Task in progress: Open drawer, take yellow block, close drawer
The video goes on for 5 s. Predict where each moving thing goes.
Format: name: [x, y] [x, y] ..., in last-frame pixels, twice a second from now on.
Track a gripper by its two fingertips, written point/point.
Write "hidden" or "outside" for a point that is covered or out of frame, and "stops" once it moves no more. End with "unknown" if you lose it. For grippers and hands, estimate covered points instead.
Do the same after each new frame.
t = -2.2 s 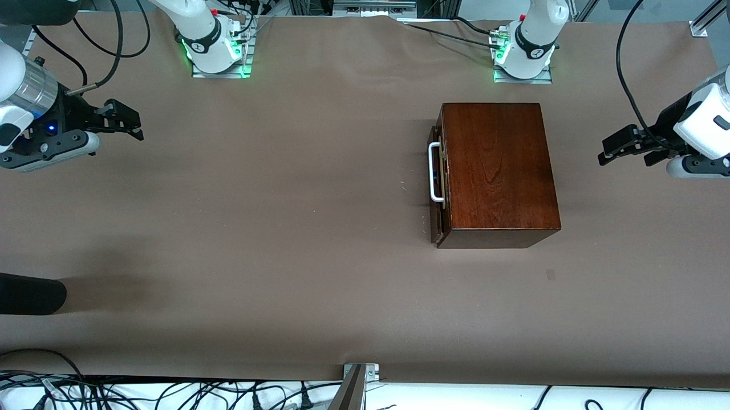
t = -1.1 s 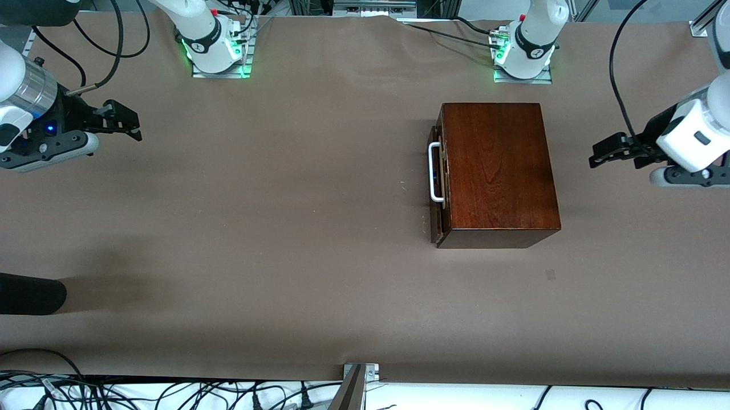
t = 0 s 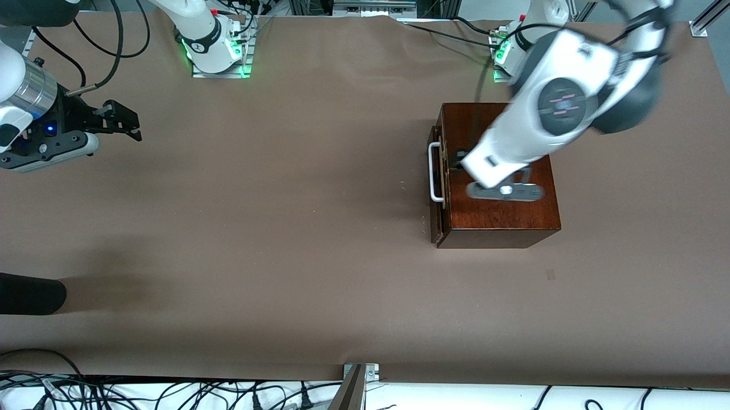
wooden drawer with white handle: [484, 173] [484, 173] [484, 173] [479, 173] [474, 173] [462, 173] [450, 173] [445, 173] stops
yellow block: hidden hidden hidden hidden [448, 159] [438, 159] [425, 159] [420, 160] stops
robot's left gripper: [460, 164]/[499, 167] [413, 160]/[450, 158] [404, 162]/[438, 160] [403, 165]/[435, 162] [394, 171]/[425, 169] [373, 170]/[404, 169] [361, 171]/[393, 170] [357, 171]/[389, 170] [391, 159]/[429, 158] [493, 174]/[537, 176] [568, 175]/[612, 181]
robot's right gripper: [95, 155]/[139, 141] [95, 155]/[139, 141] [94, 155]/[139, 141] [94, 155]/[139, 141] [95, 155]/[139, 141] [94, 155]/[139, 141] [94, 155]/[139, 141] [96, 156]/[140, 143] [96, 157]/[140, 144] [126, 159]/[168, 142] [256, 150]/[287, 123]

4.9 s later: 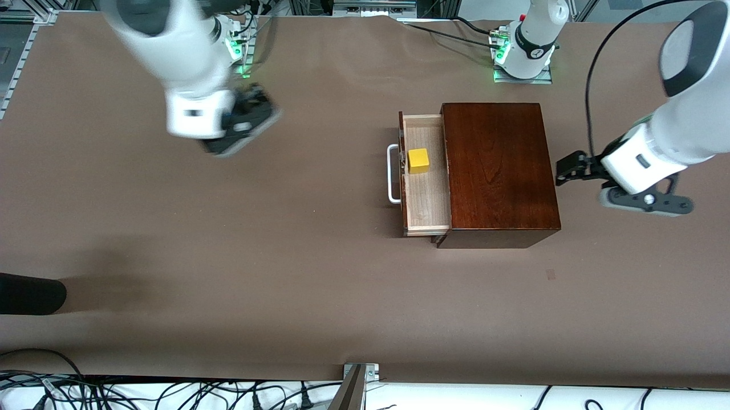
yellow block: [419, 161] [419, 161] [419, 161] [419, 161] [419, 161] [417, 160] [412, 154] [330, 168] [247, 182] [168, 195] [169, 191]
robot's left gripper: [560, 177]/[604, 184] [599, 167]/[645, 169] [599, 158]/[644, 160] [599, 157]/[644, 160] [598, 157]/[643, 160] [598, 156]/[643, 159] [598, 156]/[643, 158] [596, 154]/[642, 157] [586, 144]/[630, 151] [509, 114]/[540, 143] [416, 97]/[432, 133]
robot's right gripper: [228, 151]/[262, 125] [360, 138]/[378, 107] [422, 148]/[426, 120] [421, 163]/[420, 135] [419, 171]/[417, 144] [417, 173]/[416, 155] [412, 164]/[412, 147] [366, 154]/[372, 134] [261, 185]/[278, 164] [153, 203]/[176, 186] [157, 193]/[179, 186]

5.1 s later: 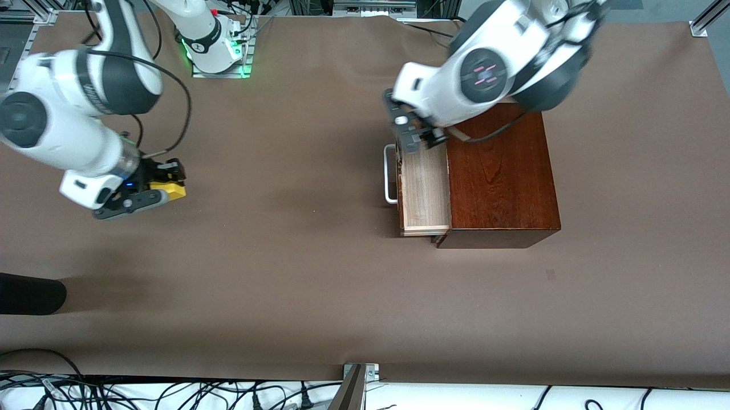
wooden drawer with white handle: [440, 173] [440, 173] [444, 173] [466, 173] [480, 173] stops
yellow block: [169, 190] [198, 189] [213, 194] [217, 198] stops
robot's left gripper: [410, 100]/[424, 136] [378, 141]/[378, 174] [386, 153]/[384, 185] [417, 148]/[415, 180] [427, 148]/[426, 181] [439, 148]/[439, 181] [445, 149]/[445, 182] [446, 149]/[446, 183] [470, 145]/[478, 183] [588, 168]/[620, 206] [597, 161]/[646, 171]
robot's right gripper: [161, 192]/[183, 186] [190, 193]/[209, 188] [204, 197]/[222, 193] [210, 203]/[226, 199] [179, 202]/[212, 196] [136, 189]/[176, 182] [119, 163]/[163, 154] [108, 156]/[153, 148] [108, 158]/[153, 150] [111, 159]/[156, 150] [107, 152]/[152, 143]

